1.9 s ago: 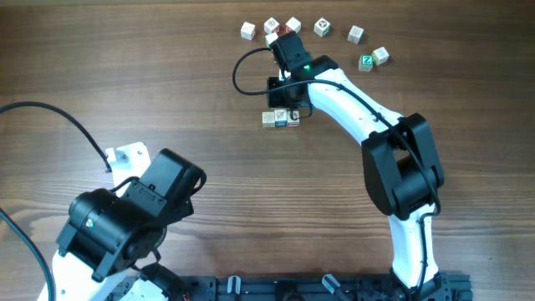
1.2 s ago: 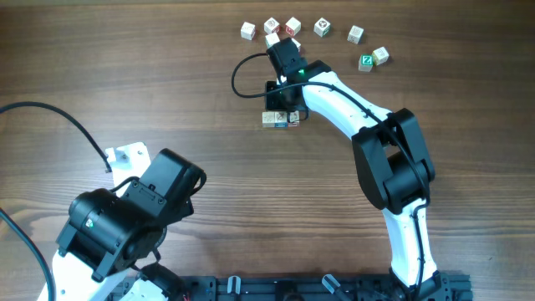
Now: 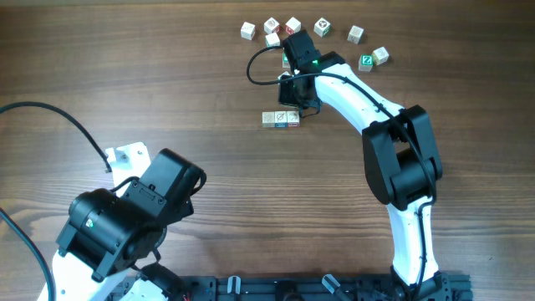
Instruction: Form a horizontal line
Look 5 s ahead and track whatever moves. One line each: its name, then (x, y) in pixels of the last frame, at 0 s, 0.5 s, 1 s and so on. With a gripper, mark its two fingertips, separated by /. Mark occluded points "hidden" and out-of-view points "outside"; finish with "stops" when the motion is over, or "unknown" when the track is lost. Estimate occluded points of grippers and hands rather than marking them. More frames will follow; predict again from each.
robot's right gripper: (291, 100)/(292, 100) (291, 100)/(291, 100) (267, 91)/(270, 91) (268, 101)/(268, 101) (271, 106)/(271, 106) (271, 106)/(272, 106) (275, 106)/(275, 106) (275, 107)/(276, 107) (274, 106)/(275, 106) (267, 108)/(267, 108) (257, 113)/(257, 113)

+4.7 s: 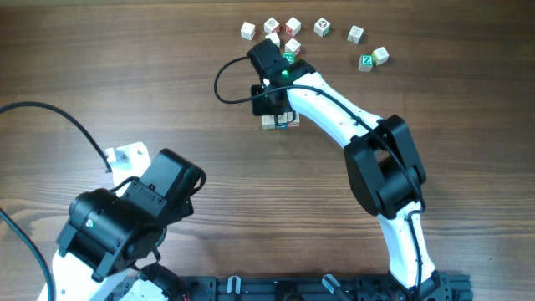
robot's right gripper: (266, 106)/(266, 106) (250, 121)/(250, 121) (260, 117)/(260, 117) (259, 115)/(260, 115) (261, 113)/(262, 113) (260, 112)/(261, 112) (261, 111)/(262, 111) (340, 52)/(340, 52) (448, 68)/(511, 88) (476, 93)/outside (445, 137)/(490, 148)

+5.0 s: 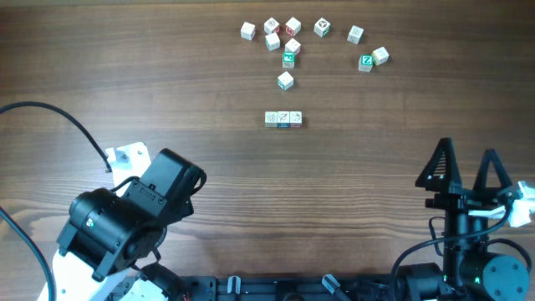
robot's left gripper: (116, 207)/(170, 191) (116, 207)/(170, 191) (116, 207)/(170, 191) (116, 207)/(170, 191) (116, 207)/(170, 191) (116, 207)/(170, 191) (117, 206)/(172, 191) (126, 183)/(167, 166) (142, 161)/(183, 156) (146, 160)/(188, 159) (130, 164)/(172, 157)
robot's right gripper: (445, 137)/(490, 148) (432, 140)/(480, 148) (430, 141)/(467, 152) (431, 145)/(453, 162) (410, 148)/(452, 157) (405, 149)/(450, 155) (405, 149)/(450, 155) (405, 149)/(450, 155) (405, 149)/(450, 155) (405, 149)/(450, 155) (419, 150)/(470, 158)

